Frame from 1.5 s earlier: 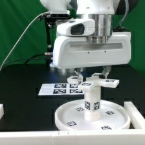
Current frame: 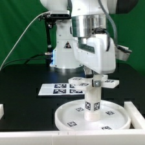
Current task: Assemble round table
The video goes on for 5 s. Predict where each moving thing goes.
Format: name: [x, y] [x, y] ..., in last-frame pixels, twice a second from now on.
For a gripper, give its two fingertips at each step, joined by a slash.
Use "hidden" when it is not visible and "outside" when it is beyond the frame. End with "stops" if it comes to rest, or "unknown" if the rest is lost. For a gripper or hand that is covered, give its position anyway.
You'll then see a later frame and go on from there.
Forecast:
gripper: [89, 82]/[97, 86] [89, 78]/[98, 84] [86, 72]/[109, 73] [87, 74]/[114, 73] [79, 78]/[104, 75] [81, 80]/[106, 77] [80, 83]/[104, 80] [84, 86]/[103, 84] [85, 85]/[102, 85] [88, 84]/[99, 87] [90, 83]/[96, 87]

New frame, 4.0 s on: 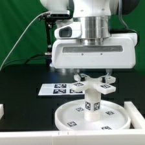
gripper: [85, 85]/[102, 85] [88, 84]/[99, 87] [90, 83]/[96, 87] [87, 78]/[105, 82] [80, 78]/[106, 77] [79, 80]/[105, 77] [81, 81]/[101, 77] [81, 84]/[104, 80] [83, 87]/[102, 84] [85, 86]/[101, 85] [84, 84]/[100, 86]

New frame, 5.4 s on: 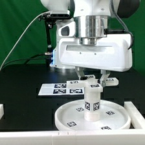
gripper: [85, 84]/[99, 86] [90, 83]/[95, 87] [91, 78]/[102, 83] [84, 75]/[108, 76] [83, 76]/[109, 75] [78, 79]/[103, 78] [78, 82]/[103, 80] [78, 85]/[104, 83] [82, 86]/[99, 85] [83, 86]/[101, 86] [85, 84]/[100, 87]

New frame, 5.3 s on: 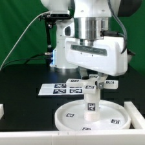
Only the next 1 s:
gripper: [87, 84]/[98, 88] [90, 83]/[94, 88] [92, 79]/[98, 85]

